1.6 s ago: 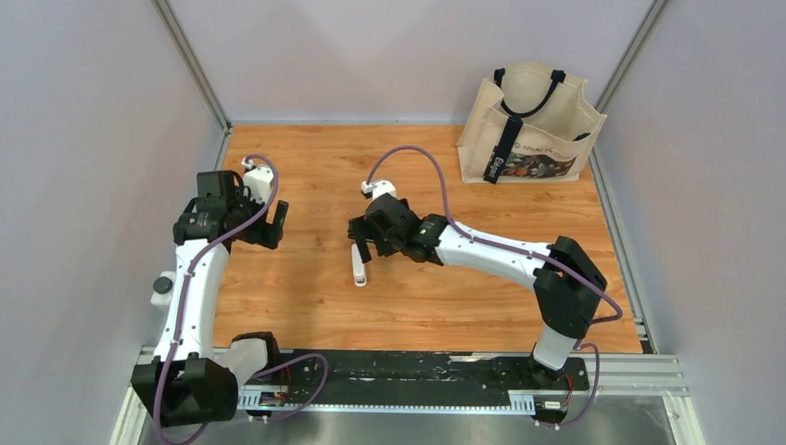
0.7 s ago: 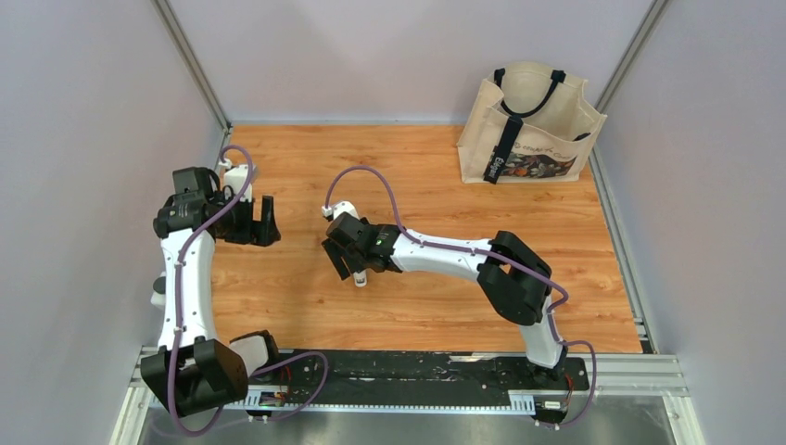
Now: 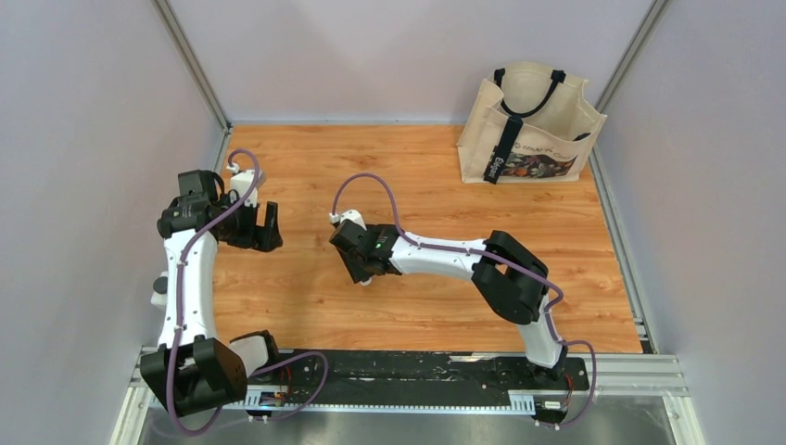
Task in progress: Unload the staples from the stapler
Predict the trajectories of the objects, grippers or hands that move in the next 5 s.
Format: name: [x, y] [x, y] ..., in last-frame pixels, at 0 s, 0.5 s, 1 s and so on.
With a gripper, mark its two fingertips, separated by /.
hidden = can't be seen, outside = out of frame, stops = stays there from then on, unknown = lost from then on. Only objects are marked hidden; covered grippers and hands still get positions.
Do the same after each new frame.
white stapler: [360, 264] [337, 252] [319, 243] [320, 245] [319, 246] [320, 249] [325, 254] [333, 259] [336, 262] [336, 263] [332, 257]
robot's left gripper: [253, 236]/[282, 242] [266, 242]/[293, 250] [283, 250]/[303, 263] [294, 259]/[308, 276] [297, 258]/[306, 272] [302, 269]/[304, 272] [298, 266]/[298, 266] [303, 257]/[303, 257] [304, 253]/[304, 253] [308, 254]/[308, 254] [302, 259]/[302, 259]
robot's right gripper: [357, 273]/[366, 268] [347, 268]/[357, 264] [324, 254]/[333, 253] [323, 256]/[331, 255] [321, 259]/[329, 259] [322, 262]/[330, 262] [329, 275]/[336, 274] [337, 282]/[345, 278] [338, 286]/[347, 281] [343, 290]/[351, 285] [330, 274]/[339, 268]

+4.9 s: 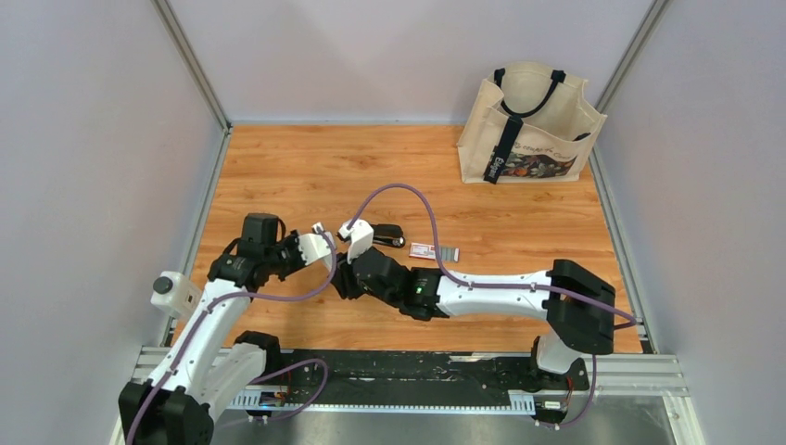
white stapler: [332, 258] [336, 252] [340, 245] [340, 239] hidden hidden [306, 261] stops
robot's left gripper: [302, 257]/[302, 257] [307, 277]/[307, 278] [320, 262]/[323, 268] [311, 230]/[316, 235] [283, 202]/[298, 206] [274, 205]/[297, 208] [274, 207]/[296, 211] [311, 201]/[332, 211] [305, 218]/[326, 227] [308, 223]/[329, 232] [305, 226]/[326, 235]
robot's right gripper: [331, 276]/[340, 270] [327, 275]/[336, 269] [339, 252]/[348, 247] [345, 254]/[354, 250] [331, 267]/[340, 262] [315, 270]/[323, 265] [303, 281]/[325, 267] [359, 275]/[380, 258] [395, 227]/[420, 216] [375, 233]/[394, 214] [381, 240]/[393, 227]

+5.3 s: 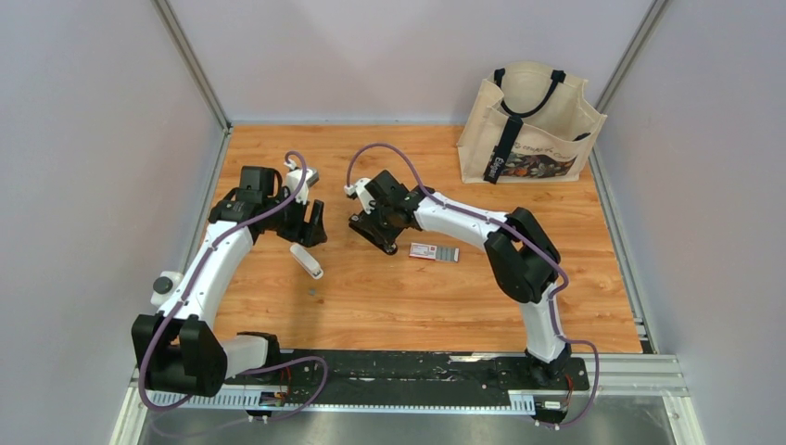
black stapler: [373, 235] [369, 238] [358, 229] [366, 219] [362, 224] [366, 231] [369, 239] [374, 246] [384, 257] [390, 266] [383, 247]
robot's left gripper: [305, 229]/[325, 238] [317, 231]/[337, 242] [329, 245]/[345, 260] [337, 243]/[351, 259] [343, 245]/[356, 262] [345, 245]/[354, 258] [343, 246]/[348, 253] [342, 244]/[344, 248] [346, 240]/[347, 243] [349, 242]/[350, 245] [354, 237]/[356, 245]
robot's right gripper: [380, 240]/[385, 234] [384, 250]/[391, 247] [367, 238]/[375, 237] [374, 232]/[382, 231] [370, 237]/[378, 237] [368, 239]/[376, 238] [375, 251]/[382, 250] [386, 277]/[393, 274] [396, 289]/[403, 286] [401, 303]/[408, 300] [394, 261]/[402, 258]

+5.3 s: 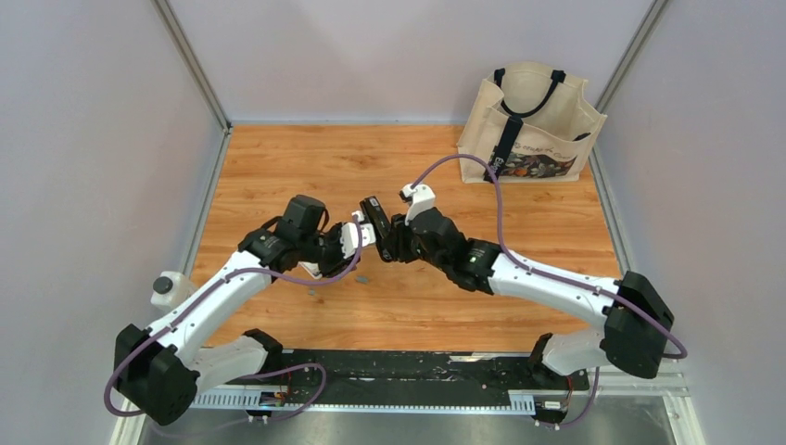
black stapler: [377, 229] [354, 225] [346, 235] stops
small staple box: hidden hidden [435, 252] [435, 252] [435, 252] [435, 252] [435, 252] [432, 261] [429, 271] [426, 280] [426, 280]
robot's left gripper: [352, 253]/[355, 266] [319, 220]/[328, 230] [312, 225]/[323, 234] [309, 227]/[320, 235] [308, 227]/[319, 236] [308, 228]/[319, 236] [308, 231]/[319, 239] [308, 231]/[319, 240] [309, 232]/[319, 240] [309, 232]/[319, 241] [293, 225]/[305, 232]
robot's right gripper: [385, 241]/[393, 238] [361, 234]/[369, 230] [351, 239]/[358, 236] [342, 236]/[362, 226] [403, 218]/[424, 215] [418, 231]/[434, 230] [426, 239]/[443, 241] [425, 248]/[442, 250] [416, 263]/[432, 265] [415, 265]/[435, 267] [358, 250]/[380, 248]

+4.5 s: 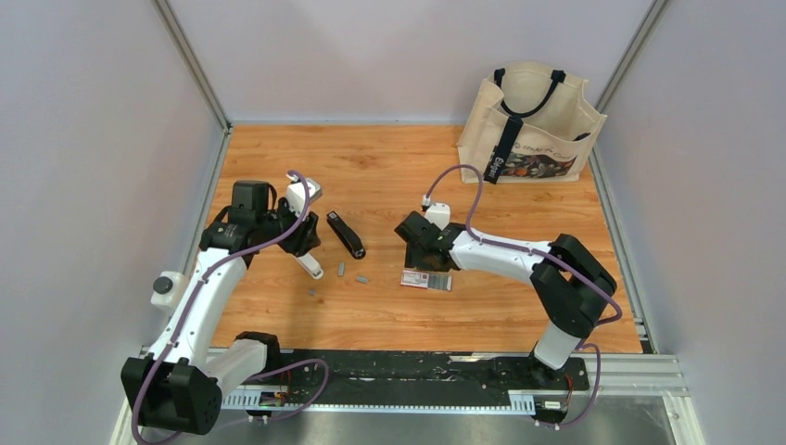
robot's left gripper: [309, 232]/[319, 241] [290, 225]/[302, 231] [284, 228]/[296, 233] [283, 229]/[296, 234] [283, 229]/[296, 235] [283, 229]/[296, 235] [283, 229]/[296, 234] [286, 229]/[300, 236] [294, 231]/[307, 239] stops
robot's right gripper: [414, 262]/[434, 263] [353, 254]/[375, 252] [334, 263]/[354, 260] [336, 266]/[352, 264] [340, 266]/[350, 264] [345, 266]/[349, 265] [367, 275]/[370, 274] [411, 276]/[414, 276] [430, 275]/[434, 276] stops

